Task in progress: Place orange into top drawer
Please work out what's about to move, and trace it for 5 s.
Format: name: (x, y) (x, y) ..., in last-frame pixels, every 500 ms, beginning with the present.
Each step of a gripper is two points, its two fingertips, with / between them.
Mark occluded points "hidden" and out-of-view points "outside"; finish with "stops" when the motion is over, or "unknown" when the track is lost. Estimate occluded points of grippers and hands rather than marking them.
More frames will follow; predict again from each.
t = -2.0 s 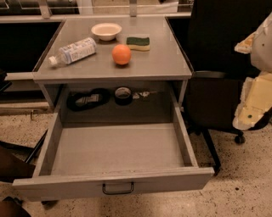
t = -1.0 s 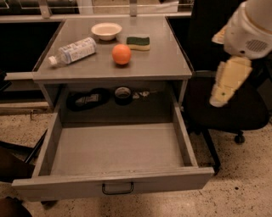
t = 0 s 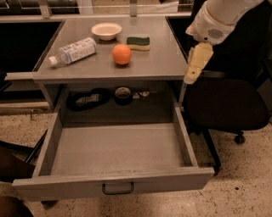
robot gripper with yellow fingers: (188, 82)/(187, 32) (176, 71)/(174, 27) (172, 66)/(170, 24) (167, 63)/(165, 21) (149, 62)/(144, 20) (133, 63)/(124, 23) (123, 68)/(113, 30) (119, 72)/(109, 35) (119, 73)/(109, 38) (119, 73)/(111, 39) (120, 70)/(114, 42)

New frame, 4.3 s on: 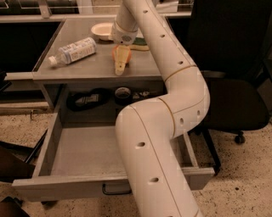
orange: (122, 54) (121, 54) (121, 55) (122, 53) (124, 48) (127, 42) (133, 47) (130, 50) (130, 54) (132, 57) (132, 57)
robot gripper with yellow fingers: (119, 74)/(110, 38) (120, 71)/(113, 41) (120, 68)/(116, 44) (121, 65)/(118, 44) (122, 60)/(119, 39) (126, 54)/(123, 33) (132, 58)/(129, 39) (127, 62)/(125, 42) (127, 66)/(125, 46) (127, 68)/(126, 48) (128, 69)/(127, 49)

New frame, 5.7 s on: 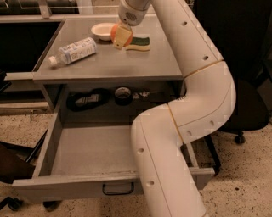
orange: (122, 35) (129, 39) (136, 44) (137, 42) (146, 37) (156, 28) (156, 26) (155, 38) (155, 57) (154, 72) (150, 80)
robot gripper with yellow fingers: (117, 47)/(116, 28) (123, 51)/(123, 32) (129, 56)/(130, 36) (131, 54)/(131, 34) (139, 50)/(140, 31) (145, 42)/(149, 22) (144, 40)/(148, 20) (143, 51)/(148, 33) (142, 68)/(149, 52) (140, 81)/(149, 68) (137, 87)/(149, 77)

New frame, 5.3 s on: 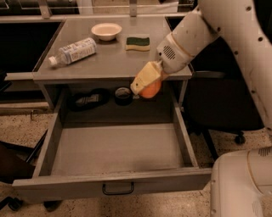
orange: (148, 85) (149, 92) (148, 92) (156, 116) (154, 127) (145, 132) (130, 132) (127, 133) (120, 133) (116, 132) (113, 132)
robot gripper with yellow fingers: (134, 91)/(148, 83) (136, 93)/(152, 92) (134, 92)/(152, 94) (143, 114)/(161, 119) (140, 125)/(159, 130) (132, 130)/(152, 134) (117, 132)/(137, 135) (114, 133)/(133, 135) (108, 133)/(127, 134) (105, 133)/(124, 133) (101, 133)/(120, 133)

